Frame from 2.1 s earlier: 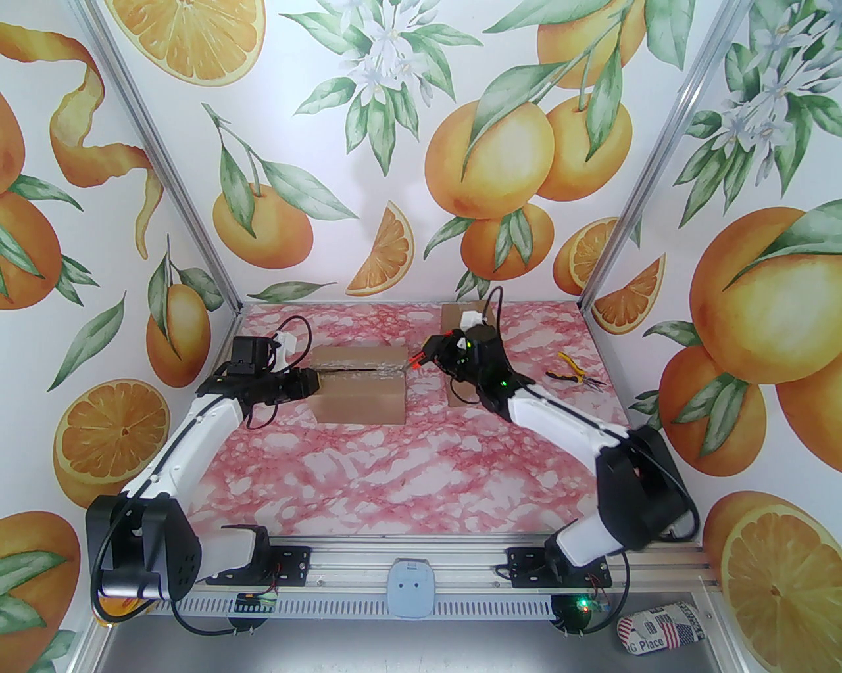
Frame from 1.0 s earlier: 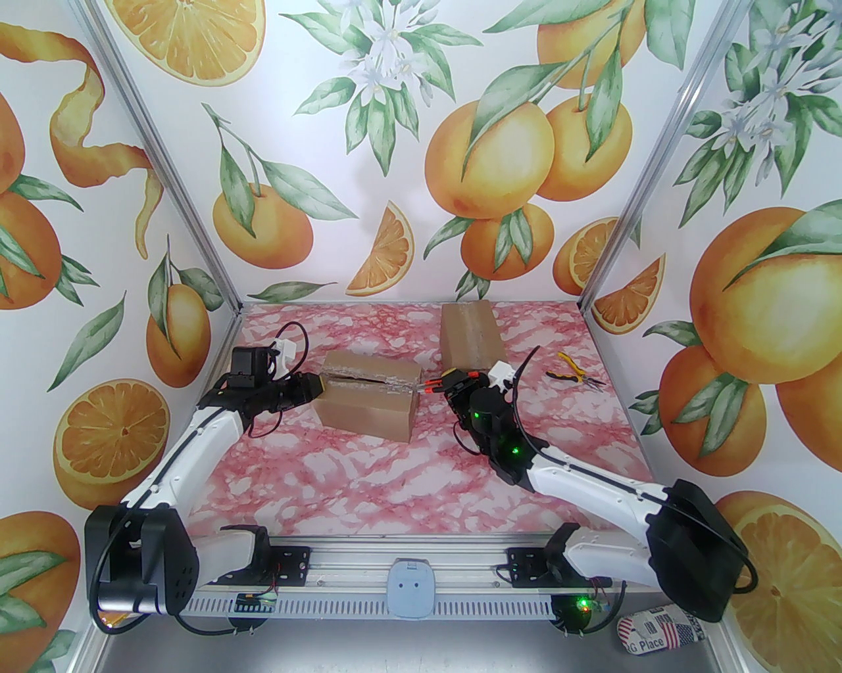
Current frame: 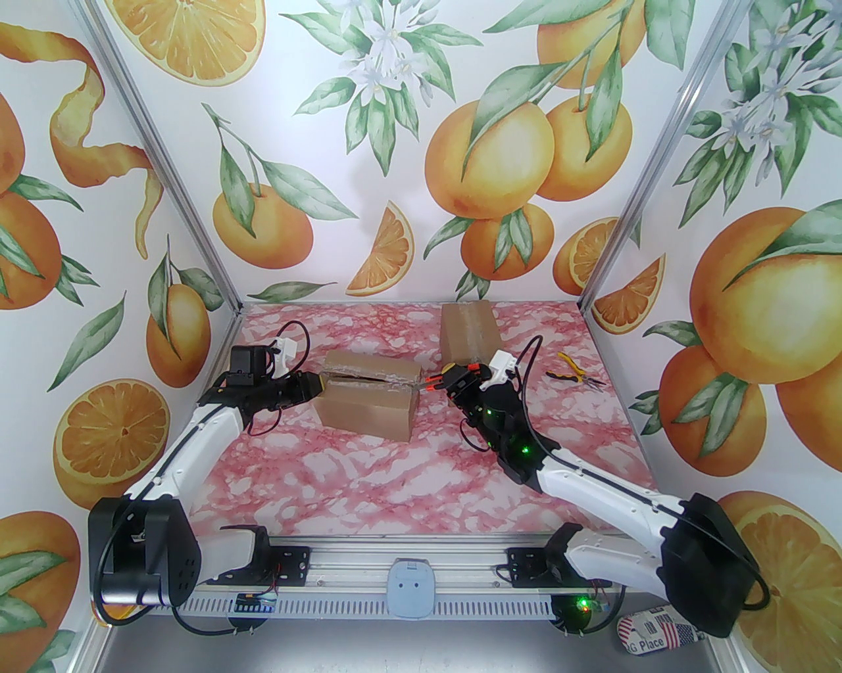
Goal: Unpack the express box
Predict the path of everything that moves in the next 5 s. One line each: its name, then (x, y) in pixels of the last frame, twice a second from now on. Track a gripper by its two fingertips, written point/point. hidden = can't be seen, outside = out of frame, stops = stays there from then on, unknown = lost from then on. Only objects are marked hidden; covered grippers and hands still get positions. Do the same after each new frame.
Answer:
cardboard box with crinkled tape: (368, 396) (368, 396) (368, 396) (368, 396) (366, 394) (365, 390) (367, 391) (368, 394) (364, 395) (352, 390) (341, 383)
red and black utility knife: (447, 376) (447, 375) (447, 375) (447, 376) (444, 377) (439, 376) (453, 371) (449, 384) (425, 403) (401, 394) (383, 358)
left gripper: (322, 392)/(322, 380) (322, 392)/(322, 380) (322, 392)/(322, 380) (322, 392)/(322, 380) (322, 393)/(322, 381) (321, 392)/(320, 380) (323, 392)/(321, 380) (325, 396)/(322, 385) (330, 382)/(328, 371) (335, 363)/(335, 352) (331, 391)/(331, 380)
right gripper: (446, 380)/(445, 369) (447, 379)/(445, 369) (447, 379)/(445, 368) (446, 380)/(445, 369) (443, 381)/(442, 370) (439, 380)/(439, 369) (450, 375)/(449, 365) (445, 388)/(443, 378) (424, 406)/(421, 396) (401, 395)/(397, 385) (383, 358)/(379, 349)

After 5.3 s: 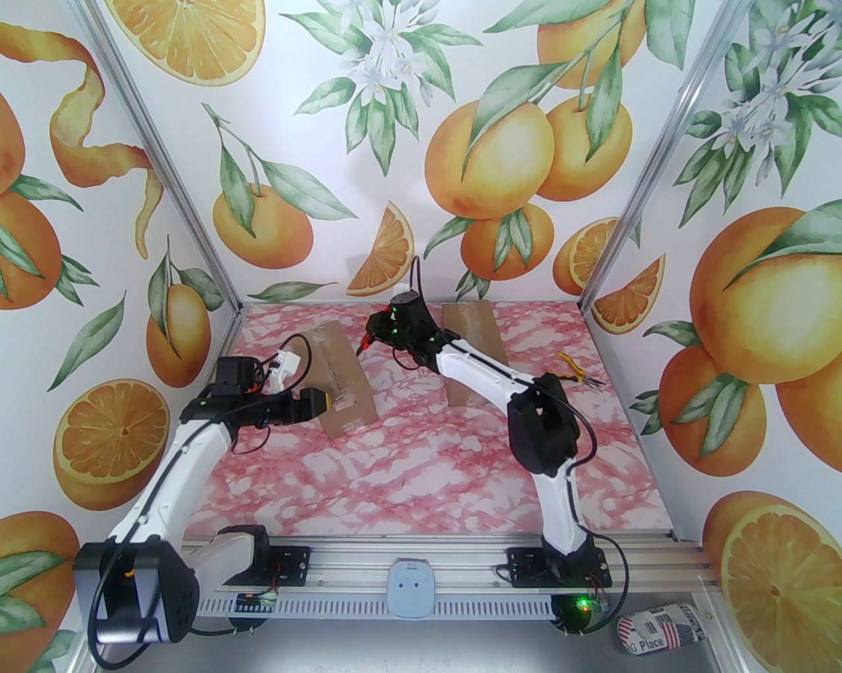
red and black utility knife: (372, 335) (384, 304) (401, 316) (402, 339) (403, 347) (405, 350) stops
left gripper: (329, 408)/(329, 397) (359, 410)/(345, 390) (350, 418)/(339, 373) (341, 423)/(338, 369) (345, 416)/(343, 367) (350, 412)/(348, 369) (356, 411)/(351, 370) stops
right gripper: (372, 336)/(368, 327) (384, 309)/(380, 299) (401, 322)/(397, 311) (402, 344)/(398, 334) (403, 351)/(399, 340) (406, 355)/(402, 344) stops

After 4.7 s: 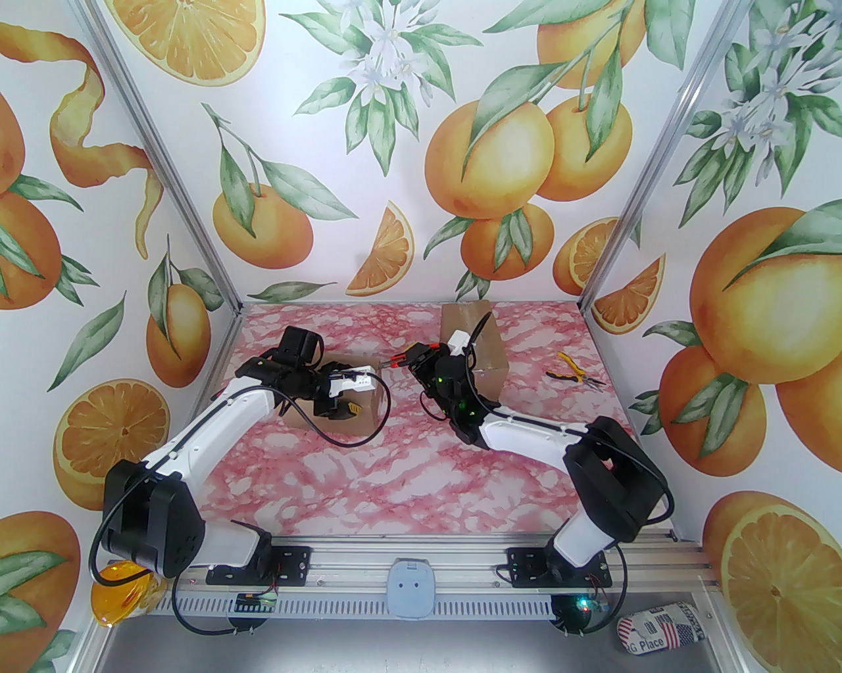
cardboard box with crinkled tape: (331, 393) (330, 392) (332, 392) (333, 392) (335, 393) (337, 391) (339, 388) (345, 386) (353, 383) (343, 376) (341, 375)
red and black utility knife: (409, 356) (407, 356) (409, 361) (412, 366) (413, 367) (410, 367) (409, 365) (419, 365) (428, 373) (429, 383) (409, 380)
left gripper: (359, 409)/(351, 369) (360, 406)/(351, 368) (363, 403)/(352, 368) (365, 401)/(353, 368) (366, 404)/(354, 369) (366, 407)/(355, 370) (368, 406)/(358, 369) (378, 397)/(366, 365) (386, 390)/(375, 363) (379, 386)/(368, 357) (377, 388)/(365, 357)
right gripper: (410, 360)/(407, 350) (408, 360)/(404, 350) (409, 366)/(405, 355) (411, 371)/(407, 360) (413, 371)/(408, 361) (412, 370)/(407, 360) (412, 368)/(407, 358) (421, 369)/(417, 358) (428, 378)/(426, 368) (430, 387)/(428, 376) (411, 383)/(406, 373)

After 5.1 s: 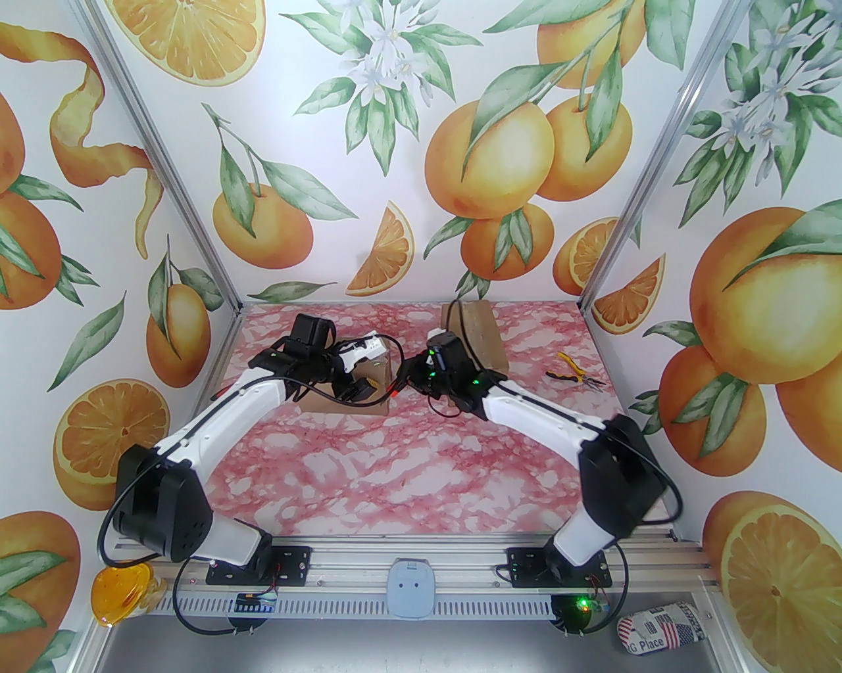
red and black utility knife: (404, 379) (400, 401) stops
left gripper: (376, 388)/(364, 357) (354, 363)/(347, 354) (346, 329)/(349, 318) (339, 332)/(342, 321) (323, 361)/(324, 350) (318, 379)/(317, 368) (314, 377)/(313, 366) (312, 373)/(310, 363) (314, 377)/(312, 367) (318, 382)/(316, 371) (321, 382)/(320, 372)
right gripper: (405, 381)/(400, 372) (403, 394)/(396, 388) (407, 383)/(393, 379) (363, 400)/(358, 389) (351, 369)/(348, 358) (343, 357)/(340, 347) (329, 364)/(327, 353) (325, 370)/(323, 359) stops

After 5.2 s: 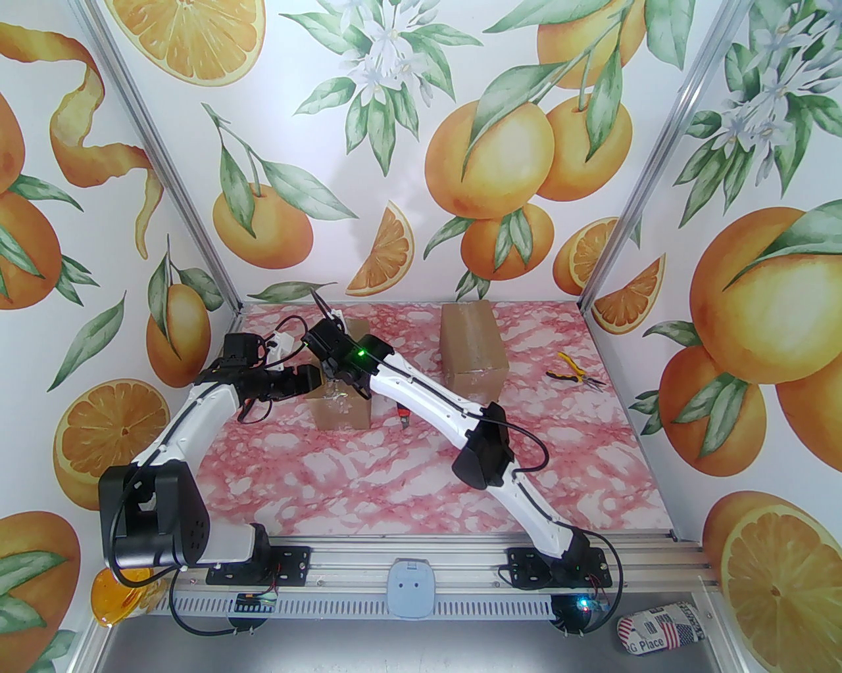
cardboard box with crinkled tape: (341, 375) (340, 375) (338, 376) (341, 388) (339, 390) (339, 390) (342, 391) (345, 391) (347, 390) (348, 386) (349, 383)
left gripper: (322, 383)/(321, 372) (321, 383)/(319, 372) (318, 383)/(316, 372) (324, 397)/(318, 388) (321, 401)/(316, 392) (321, 402)/(316, 393) (322, 398)/(317, 388) (323, 393)/(319, 383) stops
right gripper: (329, 376)/(325, 365) (341, 367)/(337, 356) (325, 380)/(321, 369) (328, 389)/(324, 379) (325, 401)/(321, 390) (325, 402)/(321, 392) (325, 401)/(321, 391) (325, 400)/(321, 390) (324, 398)/(320, 388) stops

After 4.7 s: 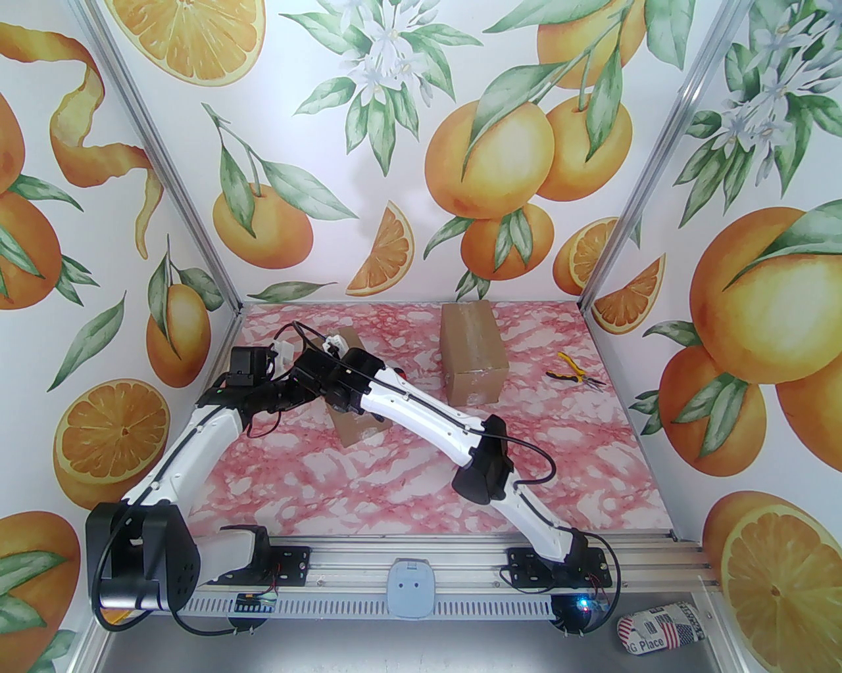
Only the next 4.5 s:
cardboard box with crinkled tape: (349, 385) (350, 381) (351, 377) (354, 374) (359, 370) (364, 368) (364, 368) (360, 369) stops
left gripper: (320, 392)/(318, 381) (321, 388)/(320, 378) (323, 385)/(322, 375) (328, 383)/(326, 372) (328, 378)/(327, 368) (328, 362)/(327, 351) (351, 349)/(351, 338) (371, 356)/(371, 346) (346, 349)/(347, 338) (320, 351)/(321, 341)
right gripper: (322, 396)/(318, 385) (326, 391)/(322, 380) (329, 386)/(325, 375) (344, 375)/(339, 365) (367, 362)/(363, 352) (383, 356)/(380, 346) (385, 360)/(383, 350) (386, 364)/(384, 354) stops

